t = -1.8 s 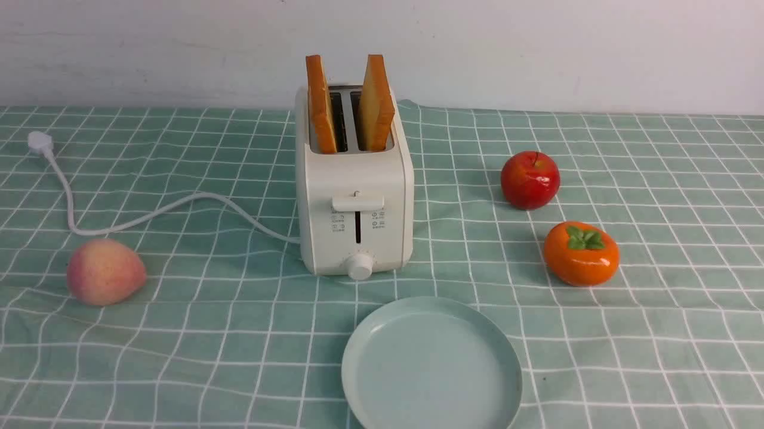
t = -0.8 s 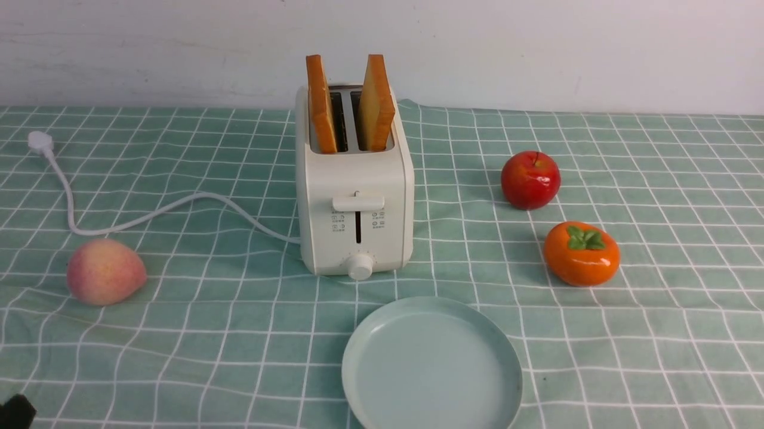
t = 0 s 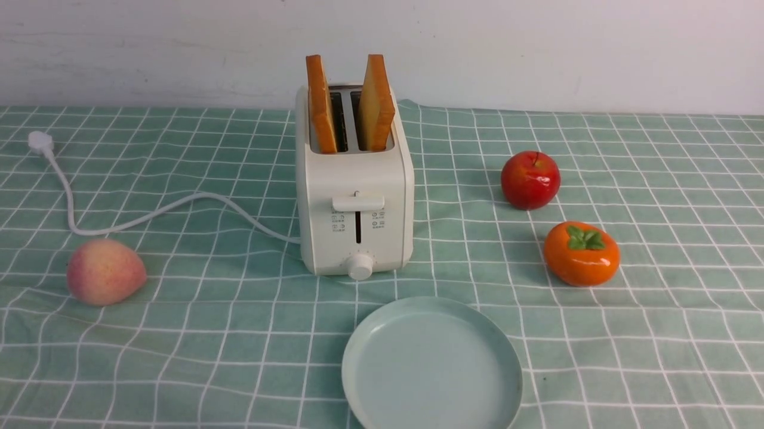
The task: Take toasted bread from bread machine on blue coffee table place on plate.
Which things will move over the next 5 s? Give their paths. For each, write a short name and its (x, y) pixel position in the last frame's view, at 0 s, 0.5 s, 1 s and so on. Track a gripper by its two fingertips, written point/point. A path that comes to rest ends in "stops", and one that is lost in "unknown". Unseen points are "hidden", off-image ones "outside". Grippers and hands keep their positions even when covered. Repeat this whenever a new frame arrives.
toast slice: (377, 114) (377, 114) (377, 114) (377, 114) (379, 114) (380, 112) (463, 113) (493, 238) (393, 348) (391, 368) (395, 369)
robot's left gripper: outside outside outside (114, 319)/(142, 305) (167, 369)/(195, 354) (165, 372)/(193, 358) (162, 369)/(191, 355) (162, 360)/(190, 346) (172, 349)/(200, 336) (189, 280)/(216, 270) (267, 110)/(319, 97)
robot's right gripper: outside outside outside (623, 206)/(649, 212) (396, 73)/(432, 77) (381, 103)/(396, 106) (433, 2)/(443, 1) (524, 185)/(535, 184) (404, 308)/(412, 310) (462, 285)/(496, 288) (544, 250)/(586, 251)

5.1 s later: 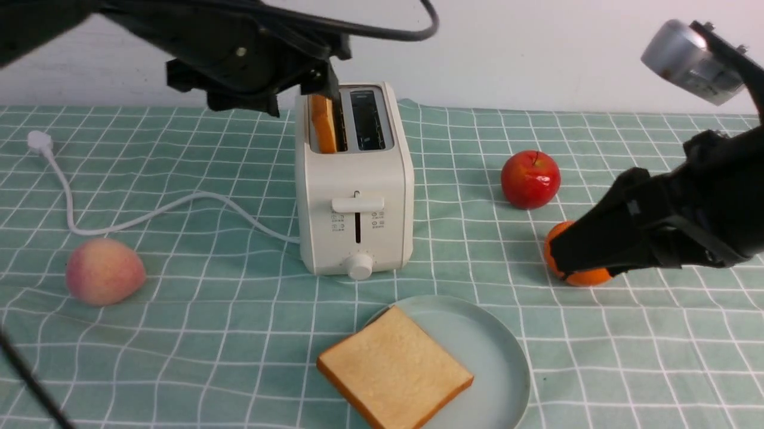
toast slice: (321, 114) (326, 116) (383, 189) (444, 315) (425, 323) (416, 335) stops
robot's left gripper: (280, 100)/(336, 89) (321, 123)/(349, 116) (279, 33)/(290, 33) (407, 295)/(416, 293) (395, 317)/(423, 306) (298, 247)/(360, 242) (184, 297)/(195, 298) outside outside outside outside
robot's right gripper: (555, 256)/(597, 255) (564, 261)/(605, 259) (568, 264)/(610, 261) (567, 240)/(610, 237) (569, 242)/(612, 239) (633, 281)/(640, 279) outside (753, 360)/(753, 360) (742, 384)/(744, 383) stops

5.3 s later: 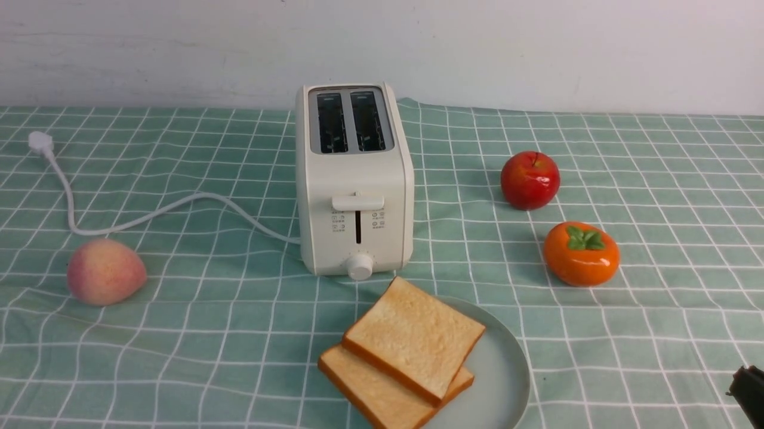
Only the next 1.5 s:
robot's right gripper: (740, 387)/(745, 386) (739, 387)/(746, 386) outside outside

